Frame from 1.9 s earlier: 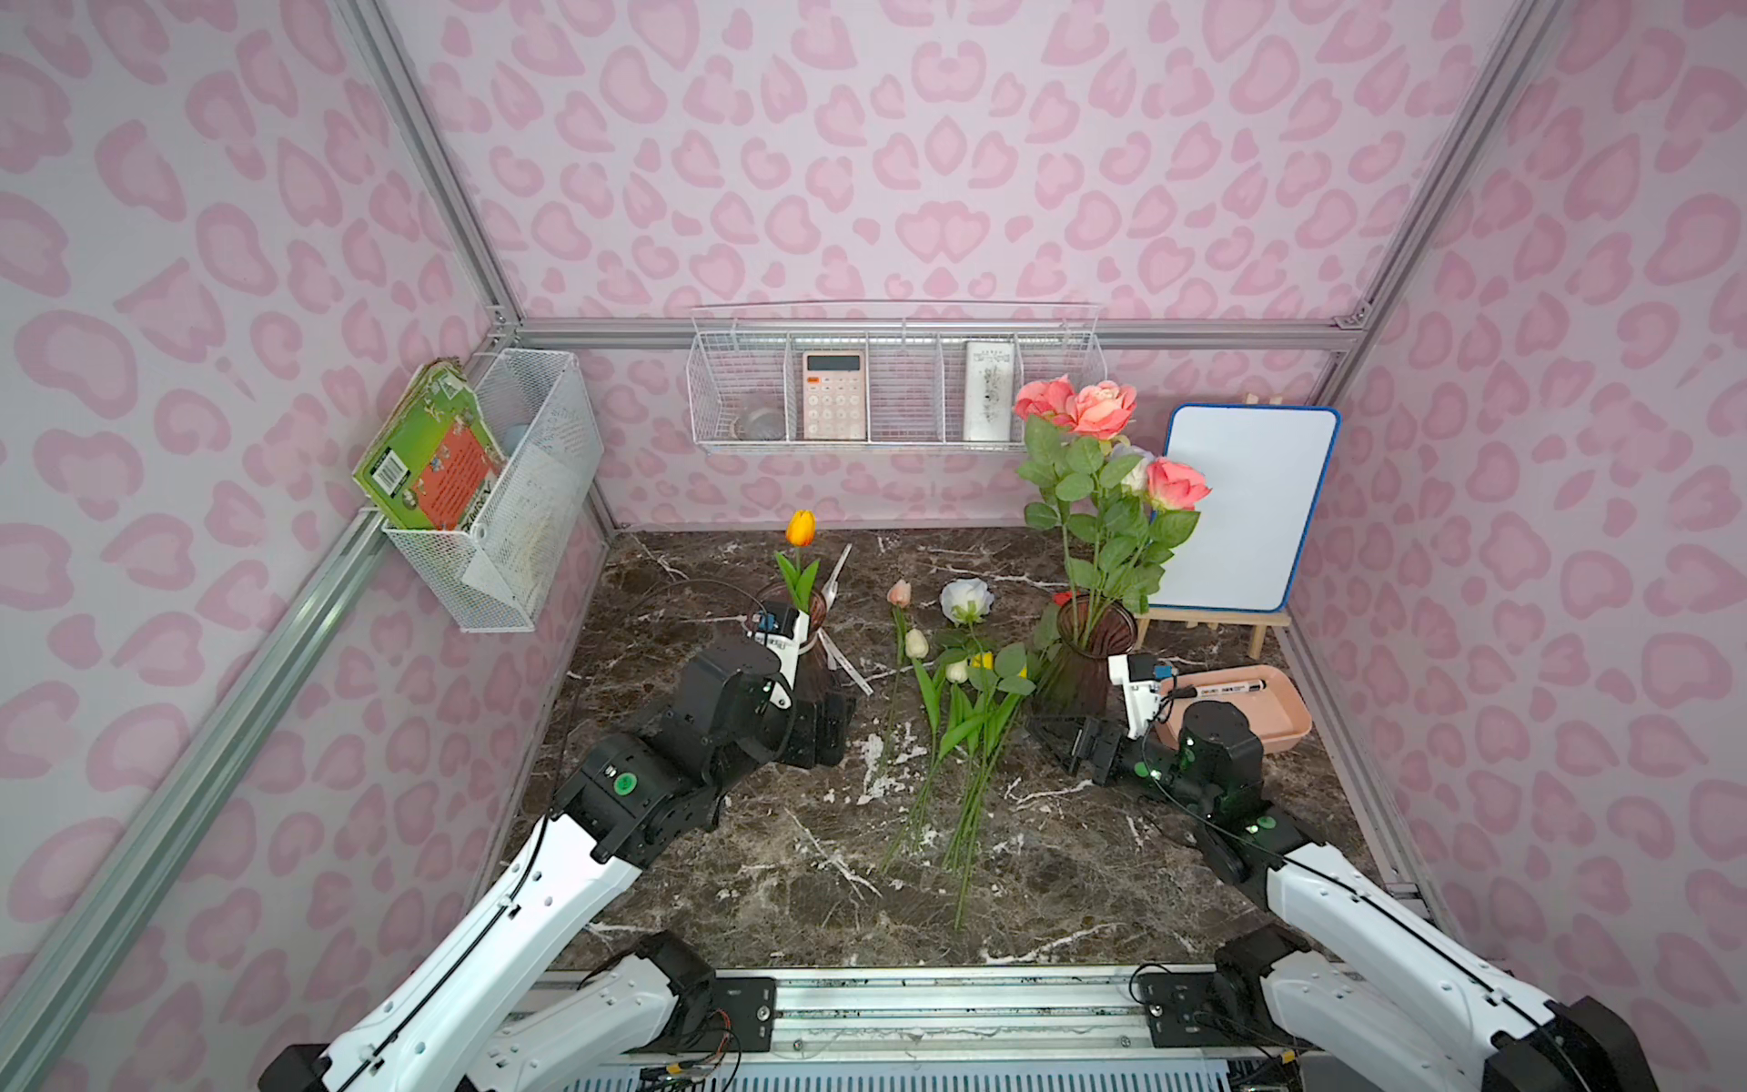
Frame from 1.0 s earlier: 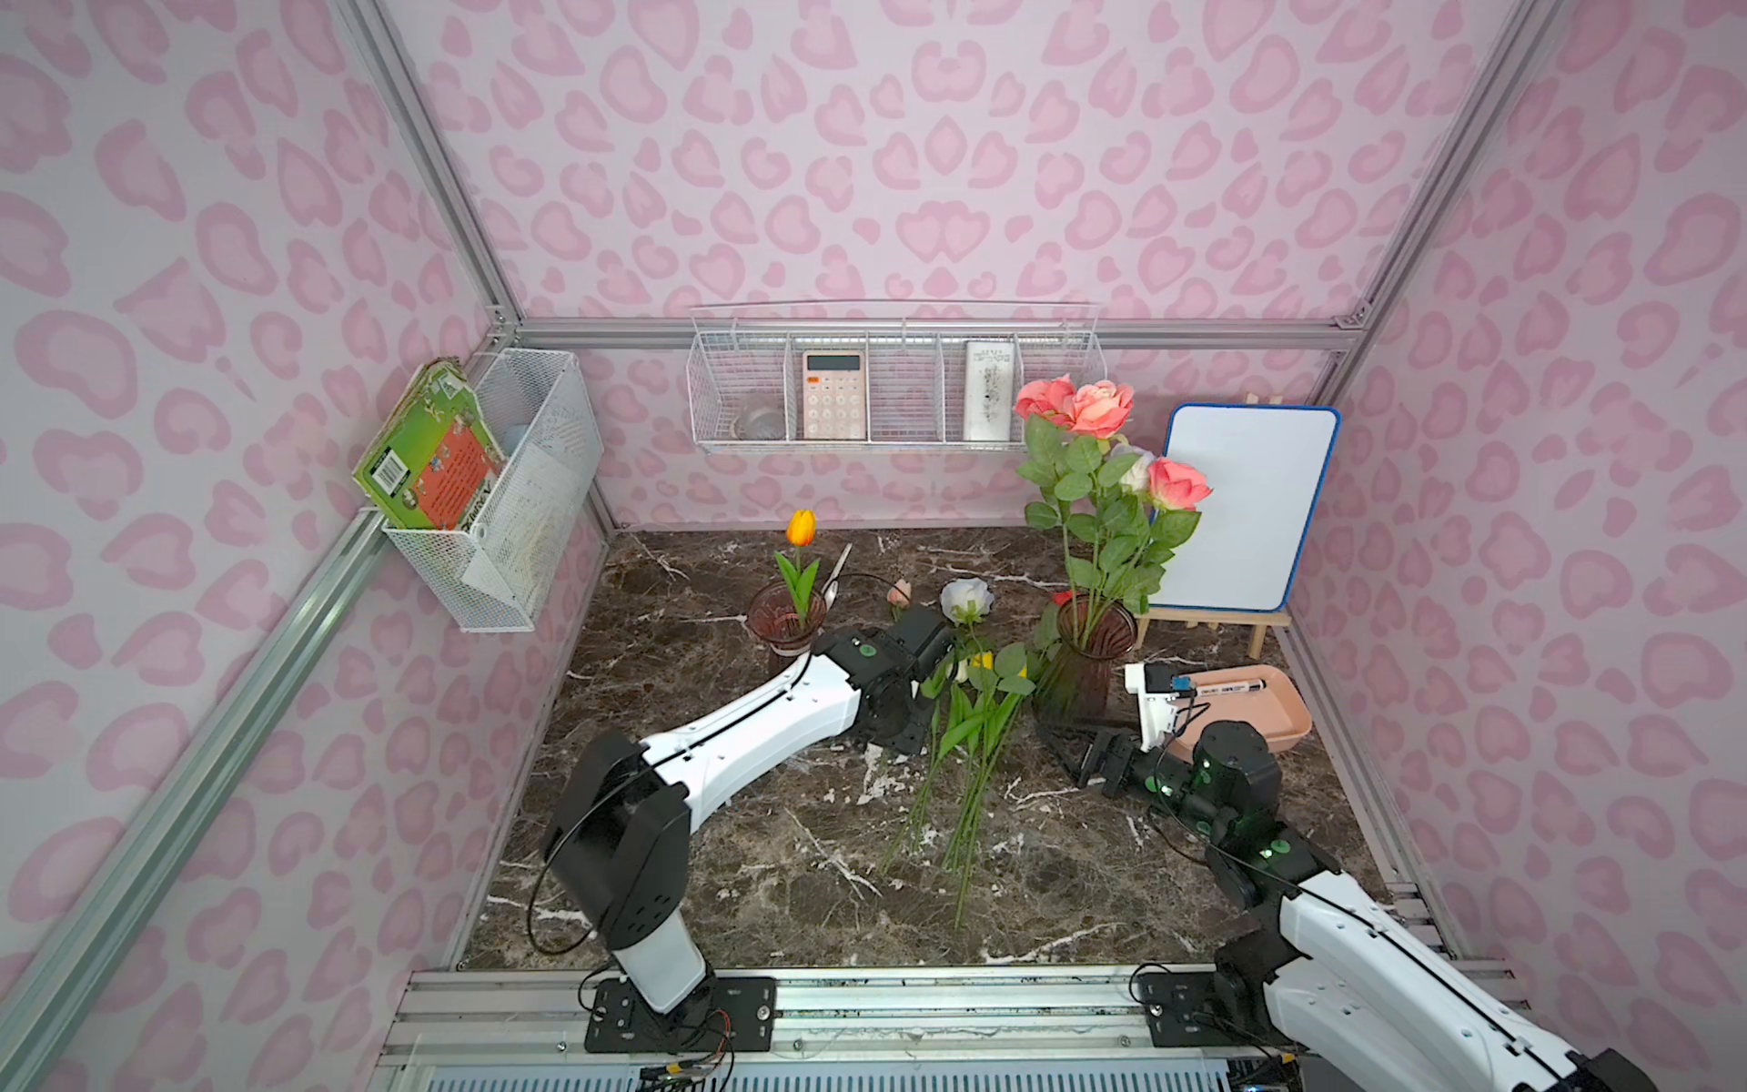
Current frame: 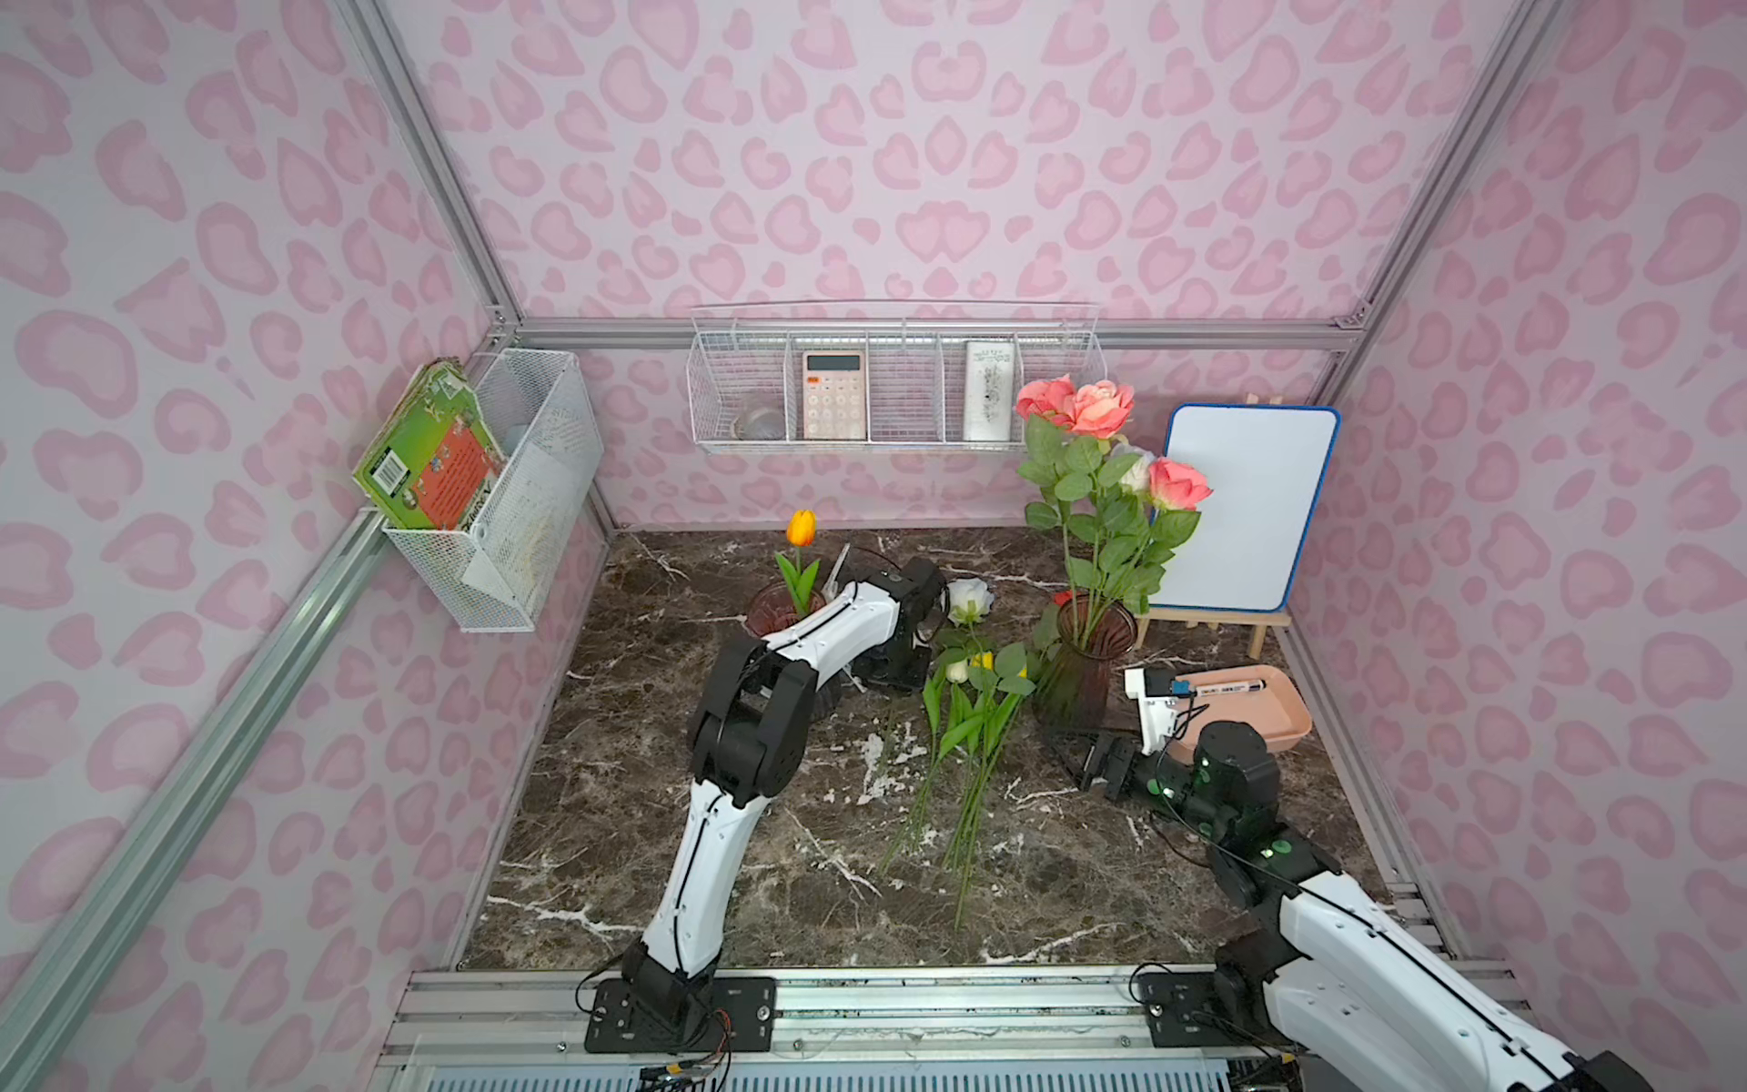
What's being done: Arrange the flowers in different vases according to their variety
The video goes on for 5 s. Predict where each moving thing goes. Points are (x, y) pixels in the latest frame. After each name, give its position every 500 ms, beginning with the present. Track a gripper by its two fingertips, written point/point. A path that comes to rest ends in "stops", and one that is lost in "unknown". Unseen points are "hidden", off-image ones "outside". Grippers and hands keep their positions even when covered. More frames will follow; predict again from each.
pale pink tulip: (904, 652) (898, 645) (892, 598) (863, 508) (804, 448) (783, 478) (774, 579) stops
robot's left gripper: (885, 691)/(901, 694) (880, 695)/(883, 696) (880, 666)/(883, 667) (867, 605)/(871, 606) (810, 514)/(815, 515) (790, 527)/(794, 528) (756, 549)/(804, 549) (751, 609)/(831, 609) (798, 673)/(874, 688) (868, 737)/(938, 766) (915, 766)/(959, 785)
robot's right gripper: (1043, 732)/(1075, 731) (1043, 730)/(1074, 730) (1046, 728)/(1077, 726) (1044, 730)/(1076, 728) (1046, 730)/(1077, 726) (1046, 731)/(1077, 727) (1039, 732)/(1070, 731) (1025, 728)/(1056, 726) (998, 736)/(1033, 731) (1000, 747)/(1047, 746) (1039, 759)/(1076, 762)

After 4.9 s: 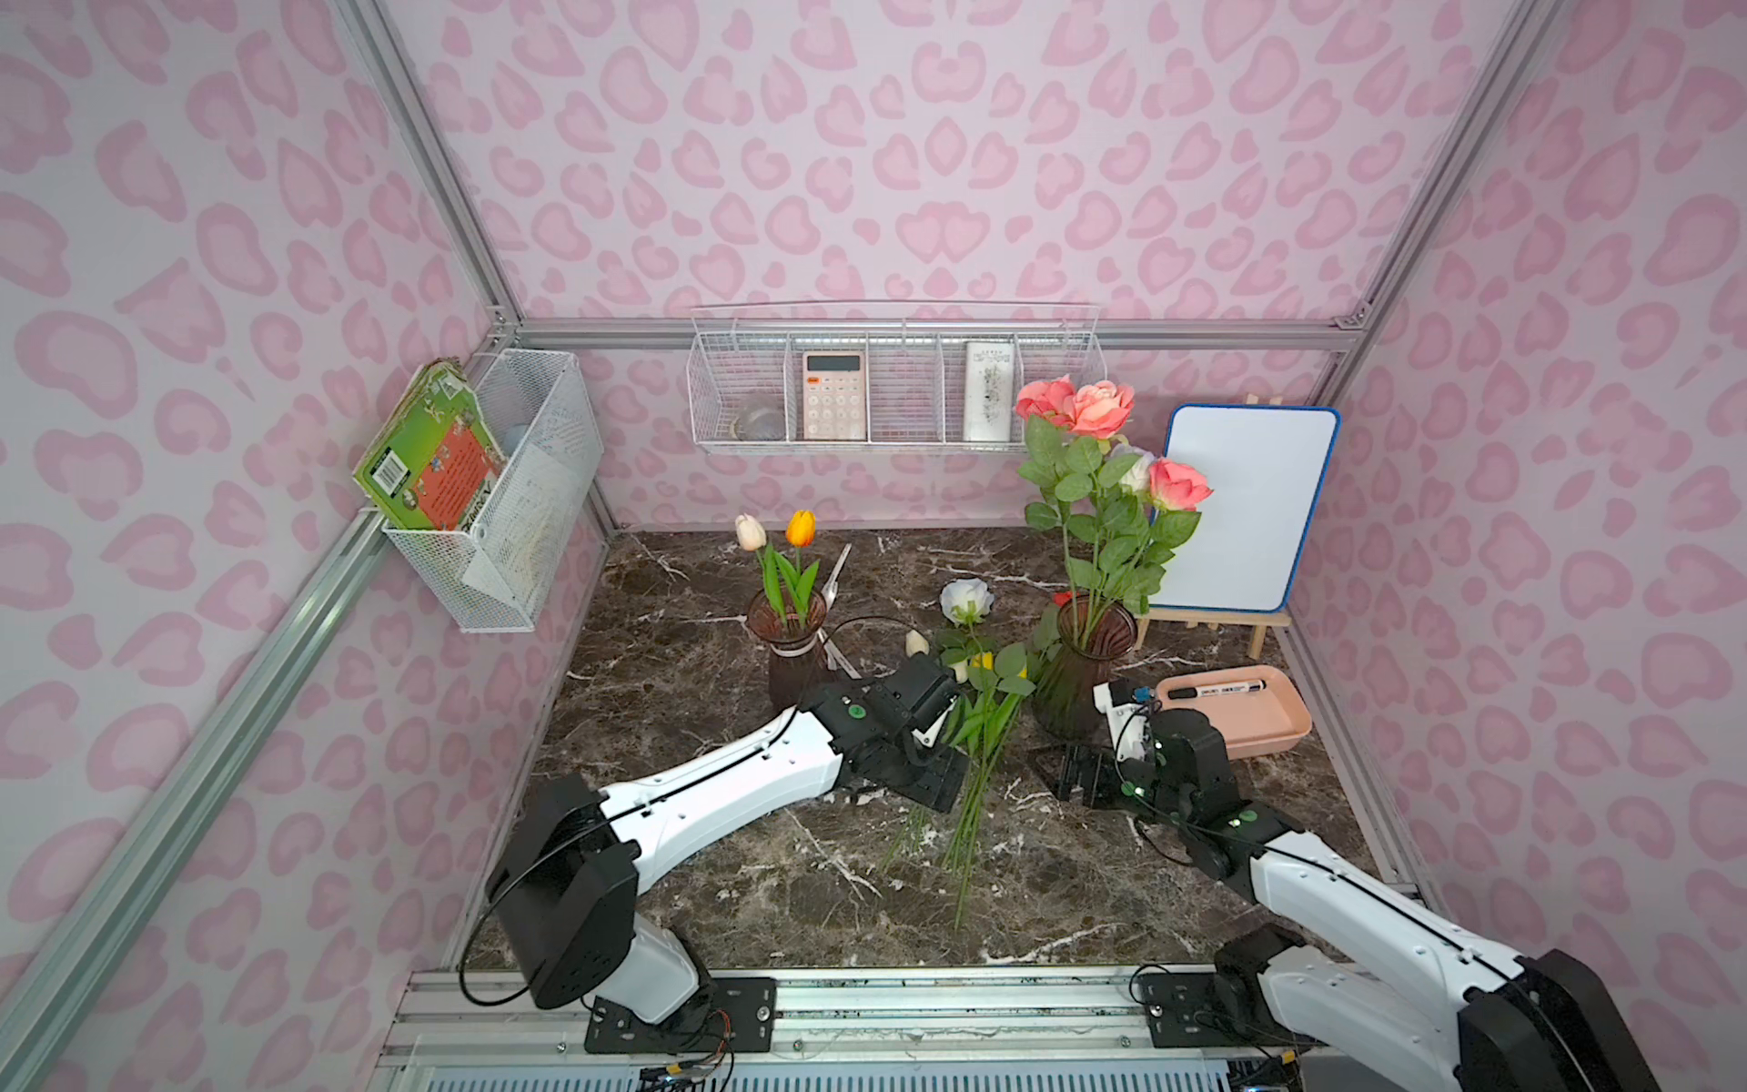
cream white tulip: (942, 743) (942, 743) (942, 743) (941, 743) (939, 735) (942, 674) (898, 561) (810, 459) (764, 455) (781, 564) (782, 573)
robot's left gripper: (905, 765)/(959, 789) (910, 771)/(932, 781) (899, 800)/(920, 810) (904, 803)/(916, 808) (910, 800)/(912, 801) (906, 745)/(909, 747) (889, 658)/(893, 659) (801, 546)/(805, 547) (777, 533)/(782, 533) (772, 561)/(836, 567) (791, 637)/(868, 649)
robot's right gripper: (1028, 755)/(1073, 758) (1041, 757)/(1070, 753) (1043, 758)/(1070, 754) (1044, 758)/(1071, 754) (1046, 757)/(1074, 751) (1045, 757)/(1072, 752) (1045, 756)/(1071, 750) (1045, 758)/(1074, 750) (1045, 757)/(1074, 749) (1043, 758)/(1072, 752) (1003, 765)/(1035, 757)

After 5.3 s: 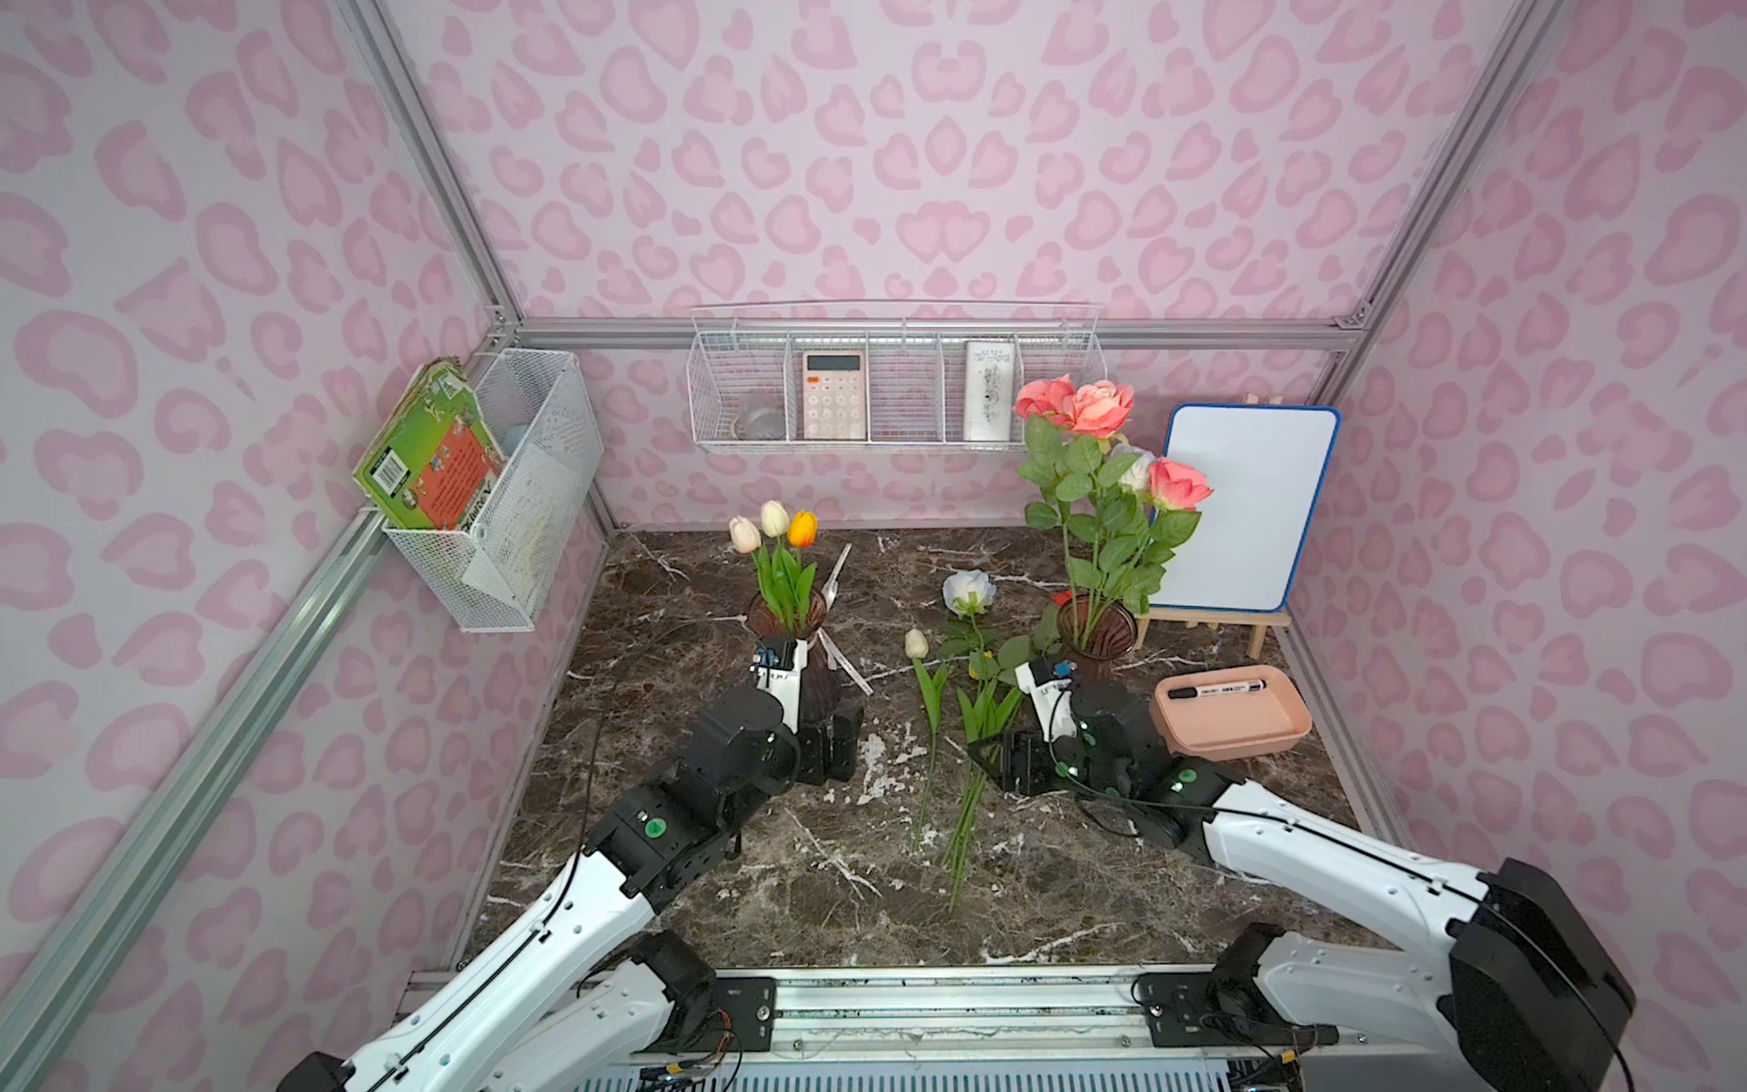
pale blue rose: (980, 680) (980, 680) (980, 680) (977, 680) (963, 663) (947, 592) (1031, 471) (1185, 360) (1157, 383) (1109, 434) (1056, 493)
robot's right gripper: (970, 749)/(1004, 742) (959, 725)/(981, 723) (967, 711)/(988, 709) (979, 705)/(985, 705) (976, 682)/(978, 682) (961, 632)/(963, 632) (1033, 537)/(1035, 536) (1190, 448)/(1194, 447) (1173, 450)/(1176, 449) (1121, 538)/(1146, 532) (1115, 612)/(1150, 602)

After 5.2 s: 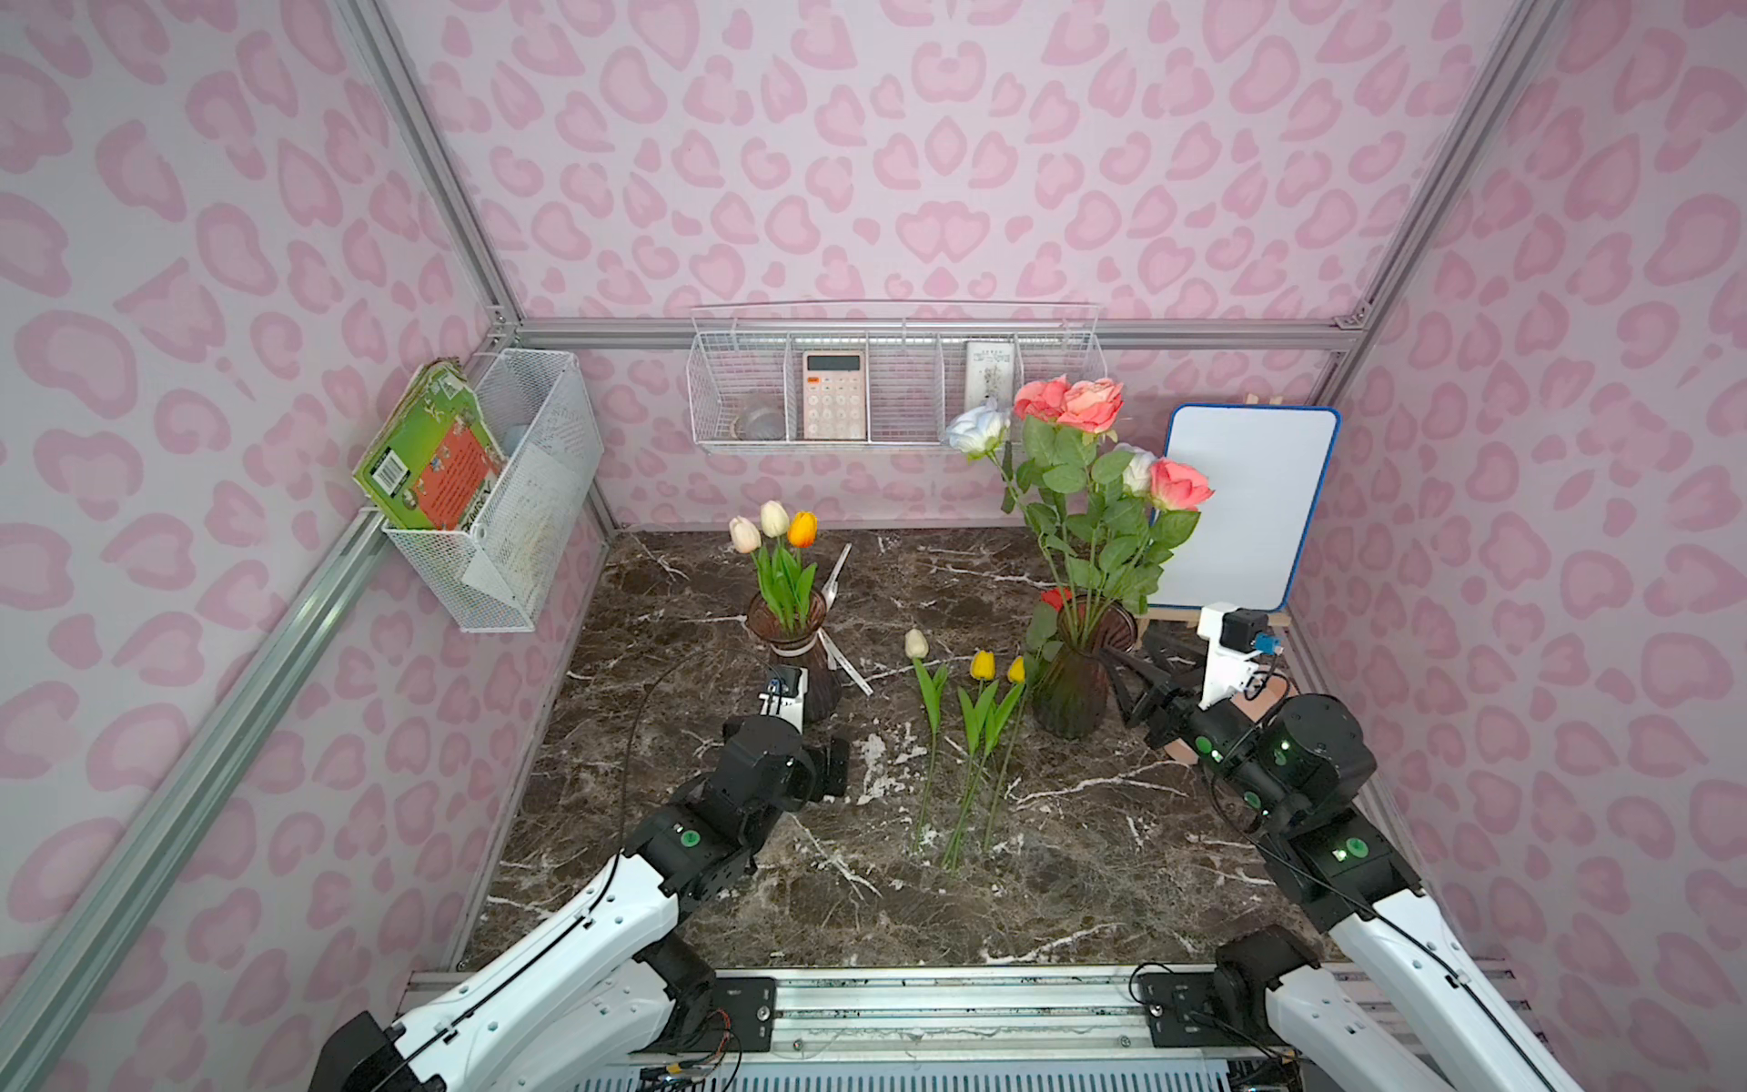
cream white tulip: (928, 710) (928, 710) (928, 710) (928, 710) (927, 710) (919, 708) (898, 675) (896, 621) (862, 533) (807, 437) (801, 494)
robot's left gripper: (773, 717)/(846, 731) (808, 722)/(877, 735) (872, 754)/(926, 774) (902, 755)/(942, 772) (913, 759)/(936, 768) (902, 767)/(906, 768) (887, 735)/(891, 736) (882, 695)/(886, 696) (864, 623)/(869, 625) (819, 512)/(824, 513) (806, 533)/(818, 535)
robot's right gripper: (1103, 650)/(1142, 636) (1036, 755)/(1071, 734) (1042, 775)/(1083, 762) (1060, 773)/(1101, 761) (1070, 777)/(1112, 766) (1065, 779)/(1106, 769) (1054, 773)/(1095, 763) (1043, 768)/(1082, 757) stops

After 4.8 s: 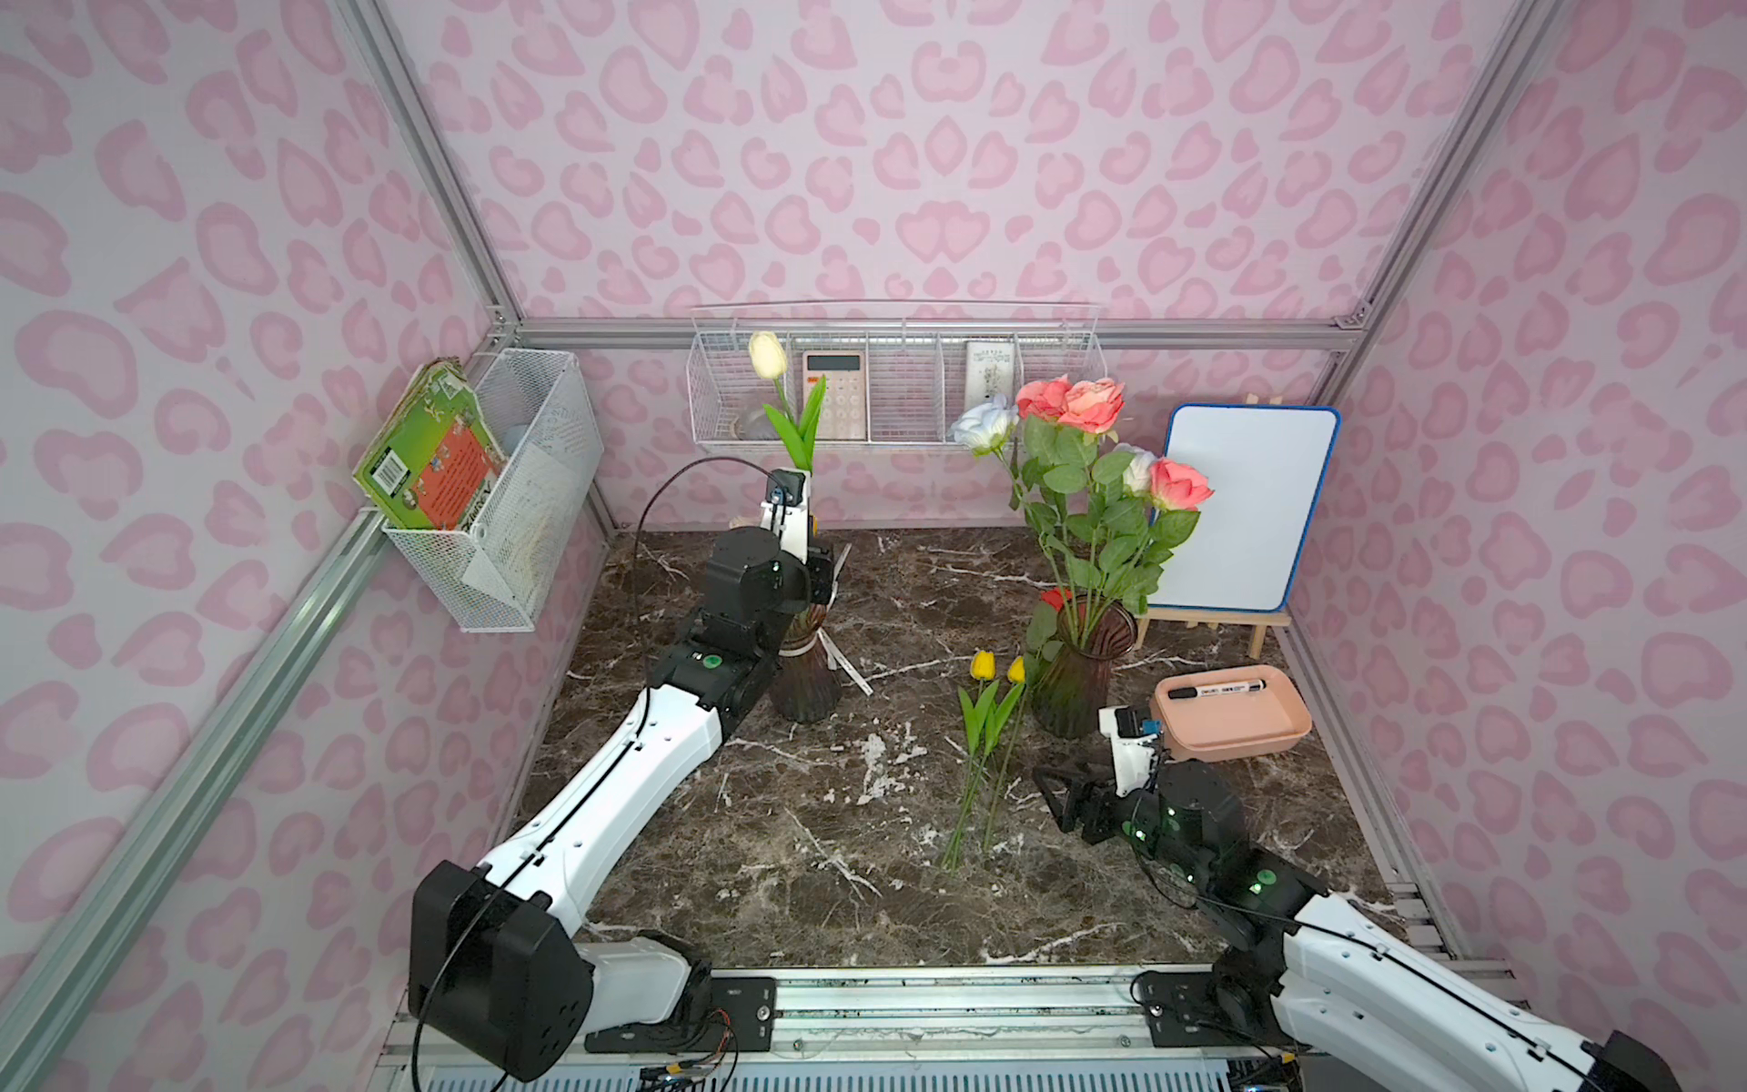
cream white tulip: (794, 437) (811, 579) stops
red rose: (1029, 680) (1029, 680) (1029, 680) (1029, 680) (1029, 680) (1029, 680) (1029, 680) (1026, 680) (947, 684) (946, 698) (950, 702)
yellow tulip: (977, 734) (977, 734) (977, 734) (977, 734) (977, 734) (977, 734) (977, 734) (974, 734) (920, 739) stops
yellow tulip: (991, 734) (991, 734) (991, 734) (991, 734) (991, 734) (991, 734) (991, 734) (985, 734) (931, 734) stops
robot's left gripper: (808, 519)/(813, 520) (778, 534)/(839, 546) (793, 634)/(870, 647) (812, 714)/(885, 732) (799, 702)/(874, 717) (787, 701)/(863, 714) stops
robot's right gripper: (1034, 771)/(1074, 760) (1026, 771)/(1066, 761) (1002, 764)/(1041, 754) (990, 757)/(1034, 750) (1005, 742)/(1062, 747) (1002, 738)/(1040, 741) (990, 743)/(1021, 743) (998, 756)/(1016, 755) (955, 755)/(958, 755) (974, 780)/(999, 772) (949, 740)/(968, 734)

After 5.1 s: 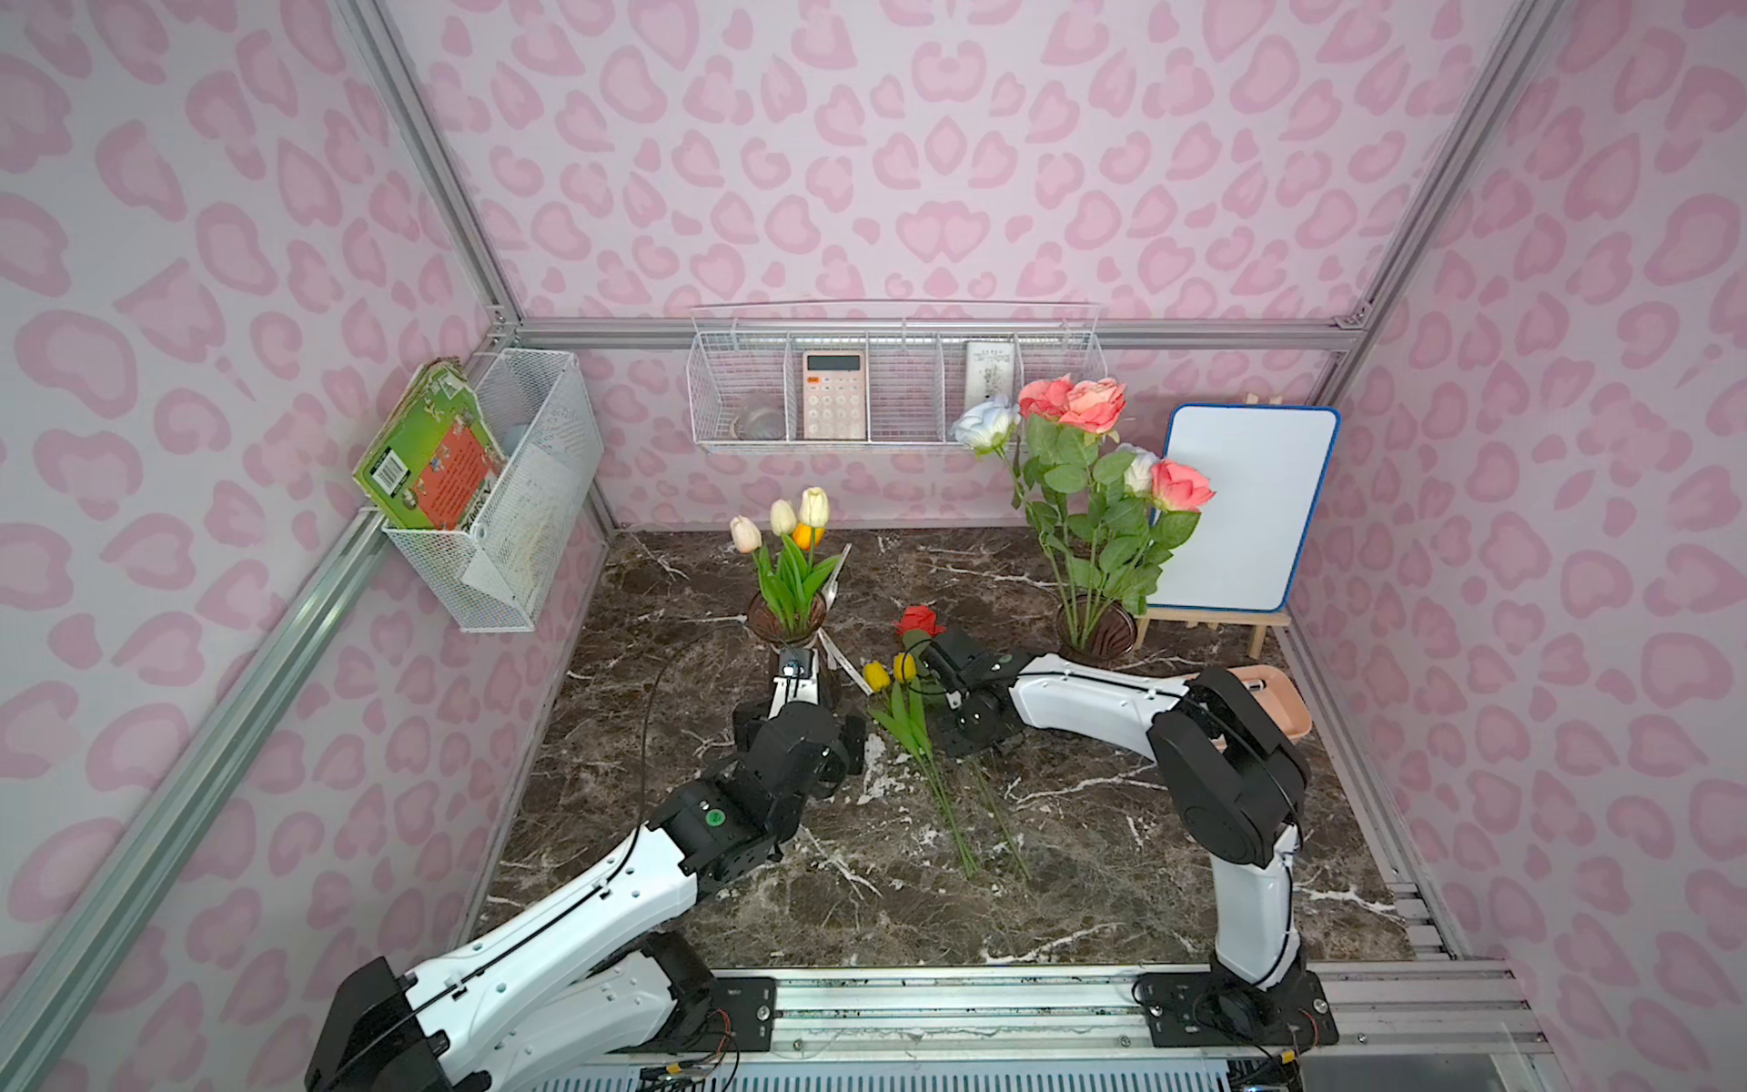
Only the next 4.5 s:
red rose: (950, 702) (958, 626) (975, 513) (1127, 377) (1242, 322) (1160, 401) (1114, 551) stops
robot's right gripper: (956, 737)/(967, 734) (963, 669)/(965, 668) (958, 599)/(961, 598) (1078, 490)/(1081, 488) (1167, 441)/(1170, 440) (1118, 480)/(1121, 479) (1094, 534)/(1122, 526) (1053, 616)/(1091, 601) (959, 724)/(982, 709) (929, 751)/(946, 742)

